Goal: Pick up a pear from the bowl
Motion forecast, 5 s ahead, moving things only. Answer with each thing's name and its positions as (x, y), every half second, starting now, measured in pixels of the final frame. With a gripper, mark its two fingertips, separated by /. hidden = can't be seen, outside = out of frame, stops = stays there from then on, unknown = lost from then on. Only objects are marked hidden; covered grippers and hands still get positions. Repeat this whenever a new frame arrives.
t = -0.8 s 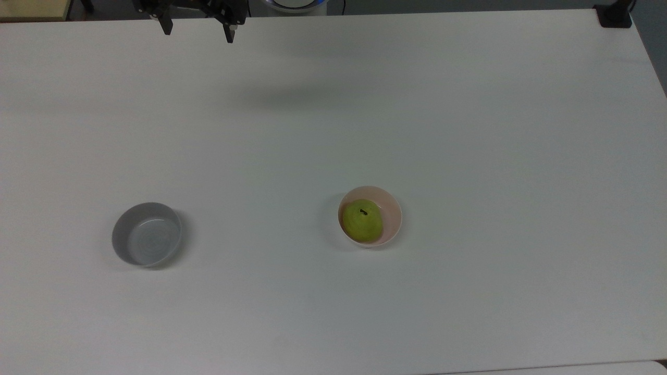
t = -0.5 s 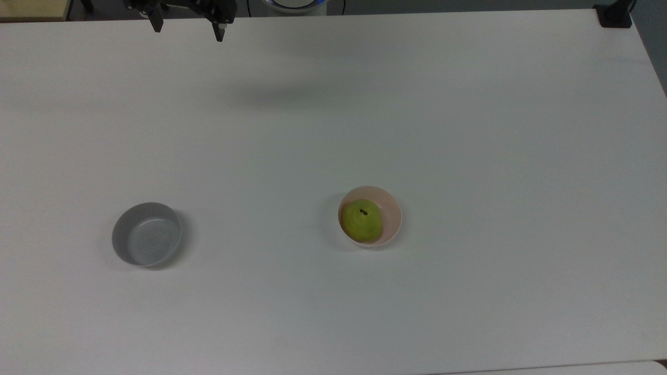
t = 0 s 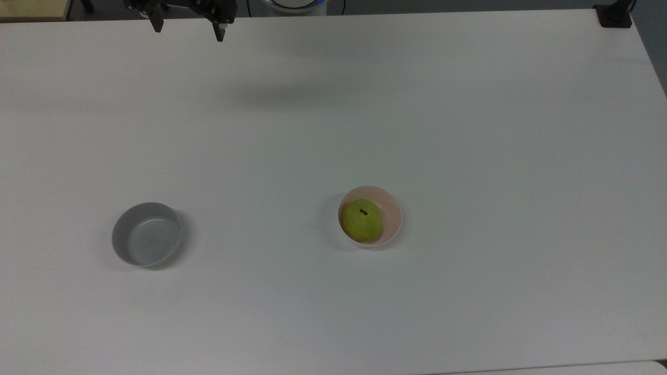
gripper: (163, 29)/(219, 38) (200, 47)/(257, 51) (265, 78)/(324, 74) (330, 117)/(388, 110) (345, 160)/(400, 154) (343, 184)/(392, 179) (343, 211)/(390, 206) (347, 215)/(392, 209) (345, 219)/(386, 214) (348, 223)/(381, 219) (352, 222)/(387, 218)

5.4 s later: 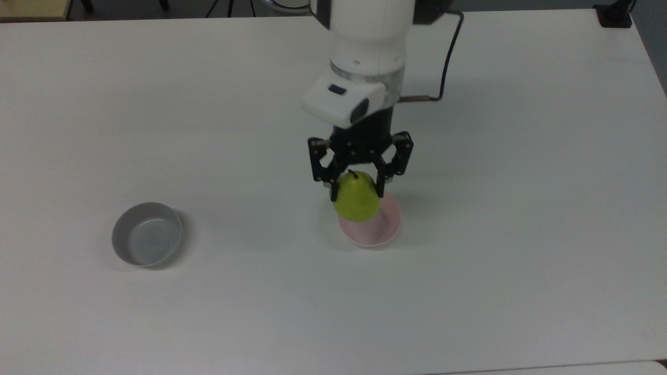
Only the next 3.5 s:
green pear: (356, 196) (308, 162) (229, 109) (236, 119) (249, 144) (253, 158) stops
gripper: (336, 197)/(378, 194) (284, 160)/(327, 159) (204, 108)/(246, 107) (218, 112)/(256, 109) (231, 148)/(265, 143) (237, 164)/(269, 159) (232, 164)/(274, 158) (212, 132)/(264, 131)

